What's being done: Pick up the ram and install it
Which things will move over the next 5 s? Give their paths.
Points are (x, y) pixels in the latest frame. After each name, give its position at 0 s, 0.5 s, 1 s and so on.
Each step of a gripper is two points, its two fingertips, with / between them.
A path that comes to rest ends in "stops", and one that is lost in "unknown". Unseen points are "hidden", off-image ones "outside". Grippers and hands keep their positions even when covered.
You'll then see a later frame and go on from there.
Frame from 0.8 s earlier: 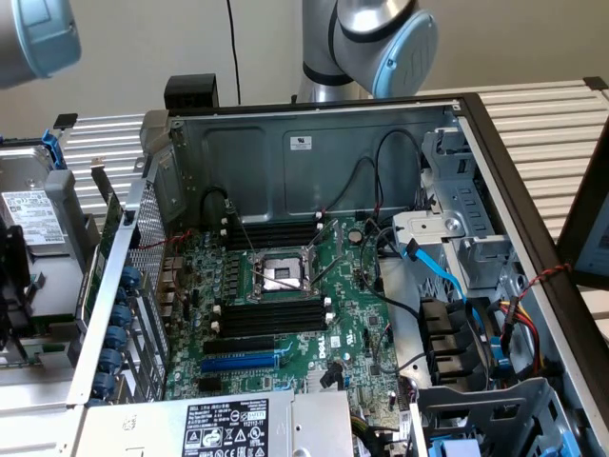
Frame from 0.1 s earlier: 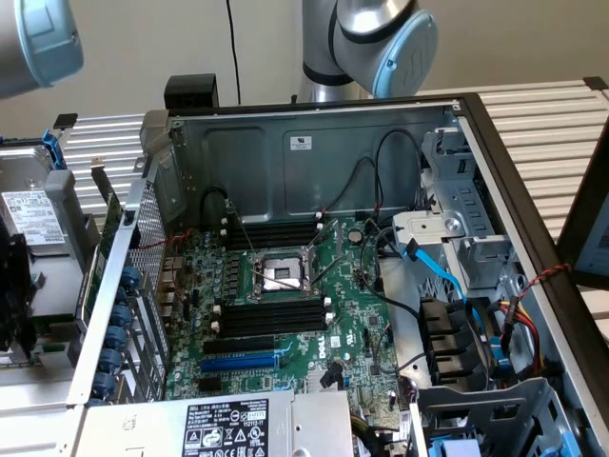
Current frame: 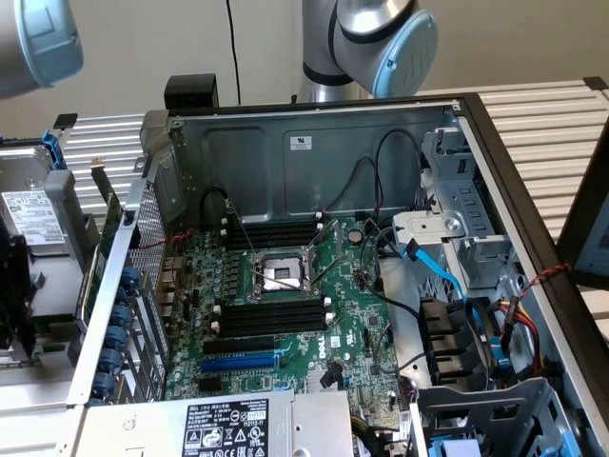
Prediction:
green RAM stick: (13, 355) (9, 347) (5, 337) (0, 327) (0, 314) (0, 301) (0, 288) (0, 275) (0, 260) (0, 243) (1, 223)
black two-finger gripper: (17, 359)/(19, 352) (14, 350)/(16, 343) (10, 339)/(12, 332) (4, 327)/(6, 320) outside outside outside outside (0, 260)/(2, 253) (1, 243)/(3, 236) (5, 224)/(6, 216)

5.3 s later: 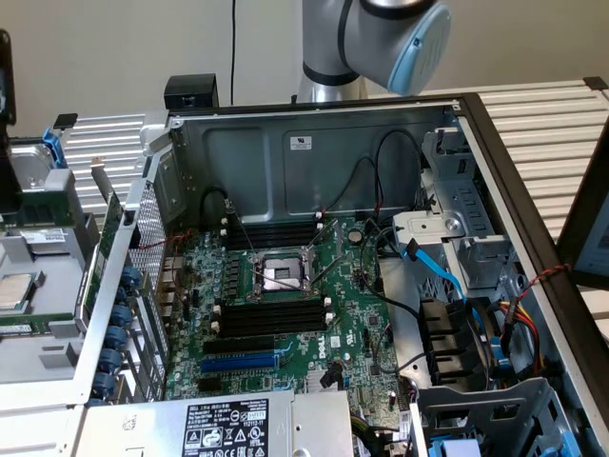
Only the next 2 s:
green RAM stick: (1, 210) (6, 186) (19, 165) (41, 153) (69, 149)
black two-finger gripper: (7, 212)/(9, 205) (11, 187)/(13, 179) (25, 166)/(27, 159) (47, 155)/(49, 147) (75, 149)/(77, 142)

